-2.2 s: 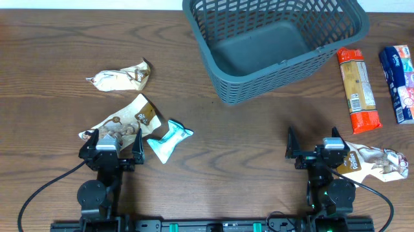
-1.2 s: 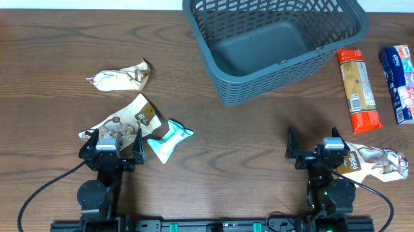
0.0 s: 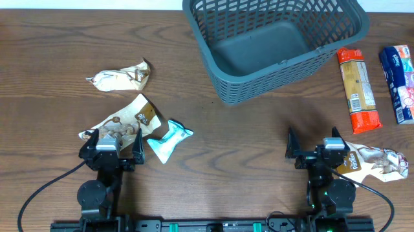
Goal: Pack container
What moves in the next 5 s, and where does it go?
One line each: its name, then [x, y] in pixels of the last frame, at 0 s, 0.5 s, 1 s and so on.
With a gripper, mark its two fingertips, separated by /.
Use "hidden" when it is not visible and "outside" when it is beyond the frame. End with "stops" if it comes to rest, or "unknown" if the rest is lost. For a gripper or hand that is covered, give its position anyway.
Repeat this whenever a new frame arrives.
robot's left gripper: [100, 129]/[136, 131] [135, 128]/[165, 146] [145, 132]/[172, 157] [164, 146]/[183, 185] [165, 105]/[179, 163] [164, 87]/[177, 149] [155, 77]/[171, 133] [75, 85]/[111, 83] [77, 131]/[118, 125] [145, 128]/[184, 143] [221, 128]/[256, 151]
robot's right gripper: [296, 128]/[331, 129] [317, 134]/[361, 135] [320, 207]/[368, 191] [311, 208]/[354, 184] [304, 109]/[347, 96] [313, 104]/[359, 87] [336, 101]/[391, 91] [341, 98]/[398, 92] [358, 77]/outside [328, 36]/[374, 37] [348, 31]/[392, 32]

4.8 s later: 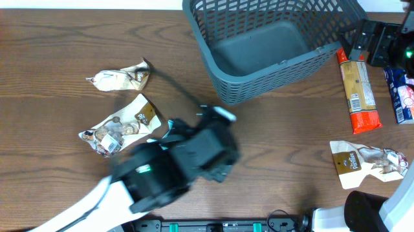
robot's left gripper: [198, 130]/[233, 153] [249, 137]/[284, 164] [262, 136]/[287, 170] [263, 137]/[287, 171] [264, 139]/[288, 173] [276, 150]/[277, 150] [277, 125]/[277, 126] [265, 112]/[266, 112] [260, 106]/[261, 107] [254, 95]/[254, 95] [243, 86]/[244, 86]
robot's right gripper: [347, 33]/[392, 37] [342, 14]/[383, 13] [325, 7]/[357, 6] [331, 2]/[367, 1] [323, 5]/[355, 4] [332, 6]/[332, 6] [344, 8]/[344, 8] [342, 11]/[342, 11] [330, 26]/[330, 26] stops

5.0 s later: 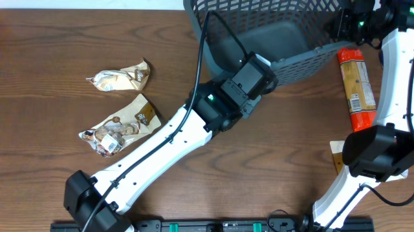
grey plastic basket: [275, 42] [279, 41] [282, 39] [284, 39] stops
robot's left gripper: [243, 86]/[244, 86] [237, 77]/[238, 78] [228, 68]/[229, 69] [225, 65]/[226, 65] [221, 62]/[222, 63] [221, 58]/[222, 59] [207, 51]/[228, 60] [203, 55]/[227, 65] [212, 64]/[240, 80] [160, 64]/[202, 81] [146, 75]/[187, 94]
robot's right gripper: [329, 27]/[329, 27] [327, 31]/[327, 31] [326, 35]/[326, 35] [321, 36]/[321, 36] [321, 36]/[321, 36] [321, 38]/[321, 38] [314, 36]/[327, 38] [305, 27]/[331, 31] [301, 9]/[324, 11] [393, 4]/outside outside

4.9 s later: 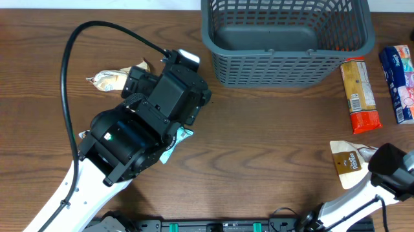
orange-ended spaghetti packet: [359, 90] [359, 90] [359, 90] [359, 90] [359, 90] [360, 88] [360, 86] [369, 76] [392, 53] [409, 32] [396, 2]
robot's left gripper: [148, 72]/[190, 90] [142, 80]/[181, 100] [138, 79]/[178, 98] [135, 83]/[174, 103] [135, 83]/[174, 103] [135, 83]/[174, 104] [135, 84]/[174, 104] [135, 84]/[174, 104] [135, 84]/[173, 104] [135, 84]/[174, 105] [135, 87]/[173, 109]
robot's right gripper: outside [399, 85]/outside [383, 71]/outside [351, 84]/[381, 81] [347, 88]/[376, 86] [342, 93]/[370, 91] [349, 96]/[365, 96] [360, 90]/[361, 90] [404, 42]/[406, 42] outside outside

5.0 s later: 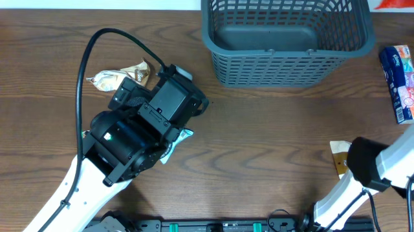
orange-ended spaghetti packet: [396, 2] [342, 5] [335, 16] [330, 23] [330, 23] [328, 25] [322, 31] [316, 36] [312, 40] stops
robot's left gripper: [135, 87]/[173, 109] [132, 91]/[170, 113] [134, 93]/[171, 115] [133, 94]/[170, 117] [133, 94]/[170, 117] [131, 96]/[168, 119] [131, 96]/[168, 119] [131, 96]/[168, 119] [131, 96]/[168, 119] [131, 96]/[168, 119] [129, 99]/[166, 121]
robot's right gripper: outside outside outside [332, 9]/[333, 9] [329, 9]/[336, 9] [327, 6]/[341, 6] outside outside [412, 75]/outside outside [401, 82]/outside

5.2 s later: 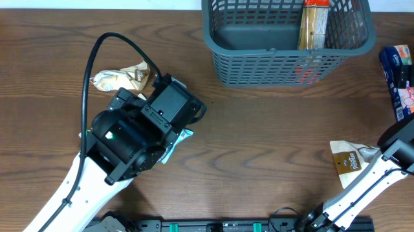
blue multicolour tissue pack: [401, 84] [401, 84] [401, 84] [401, 84] [403, 82] [407, 77] [407, 60] [403, 25] [391, 6] [369, 14] [346, 21]
robot's right gripper: [401, 80]/outside [396, 86]/outside [394, 87]/outside [392, 88]/outside [385, 95]/outside [402, 93]/[405, 94] outside outside outside outside [331, 12]/[336, 12]

